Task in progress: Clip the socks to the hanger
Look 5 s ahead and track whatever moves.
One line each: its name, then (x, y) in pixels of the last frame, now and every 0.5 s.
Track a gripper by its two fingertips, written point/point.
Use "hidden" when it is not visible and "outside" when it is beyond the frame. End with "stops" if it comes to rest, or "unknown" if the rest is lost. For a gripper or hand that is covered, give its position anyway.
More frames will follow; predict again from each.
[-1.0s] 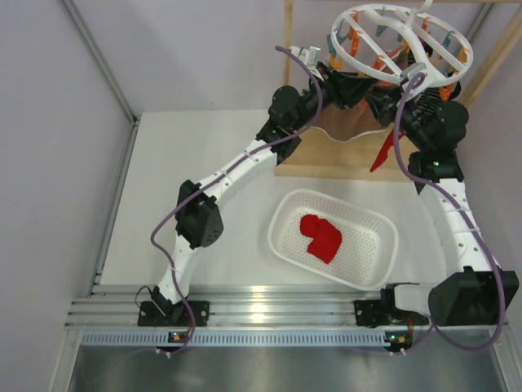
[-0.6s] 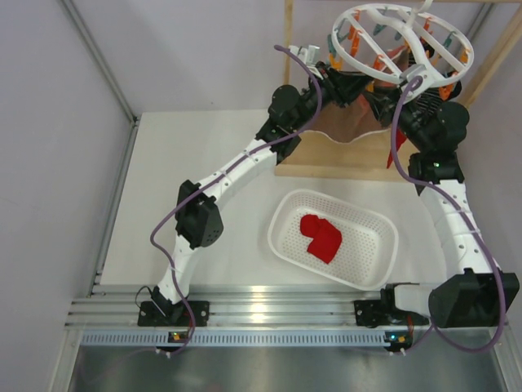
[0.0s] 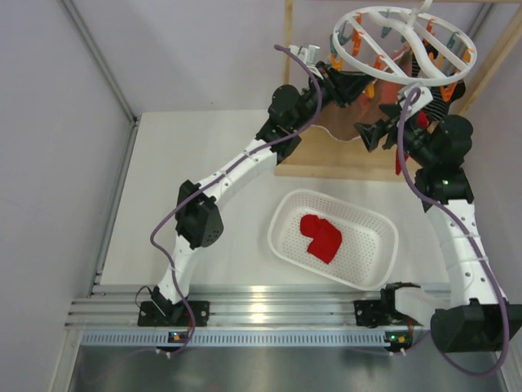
red sock: (322, 237) (322, 237) (322, 237) (322, 237) (322, 237) (322, 227) (332, 206) (352, 166) (369, 131) (369, 117) (368, 117)
red sock: (408, 131) (391, 129) (408, 130) (393, 129) (405, 129) (405, 129) (405, 128) (402, 128) (399, 130) stops
robot's right gripper: (356, 122)/(379, 106) (347, 181)/(355, 170) (330, 228)/(331, 217) (336, 252)/(329, 239) (336, 263)/(328, 251) (329, 252)/(329, 251) (344, 194)/(344, 193) (362, 149)/(362, 149) (374, 120)/(374, 119) (374, 109)/(374, 108) (373, 108)/(374, 107)

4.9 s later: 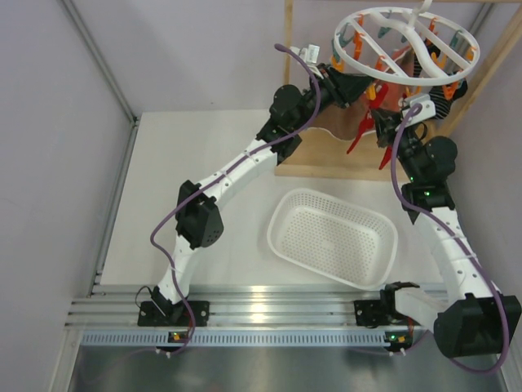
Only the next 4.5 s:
red sock: (368, 117) (367, 116) (367, 114) (365, 112) (365, 112) (362, 110) (362, 110) (361, 109) (351, 120) (345, 117)
robot's left gripper: (369, 76)/(373, 77) (369, 76)/(373, 77) (369, 77)/(373, 77) (369, 76)/(373, 77) (369, 76)/(373, 76) (366, 74)/(375, 75) (359, 75)/(378, 76) (332, 88)/(351, 87) (307, 118)/(327, 122) (229, 145)/(253, 149)
robot's right gripper: (373, 108)/(374, 107) (372, 106)/(373, 106) (373, 103)/(373, 102) (372, 100)/(372, 100) (372, 100)/(372, 100) (370, 96)/(371, 96) (371, 93)/(372, 93) (371, 92)/(372, 92) (356, 111)/(372, 104) (340, 171)/(363, 150)

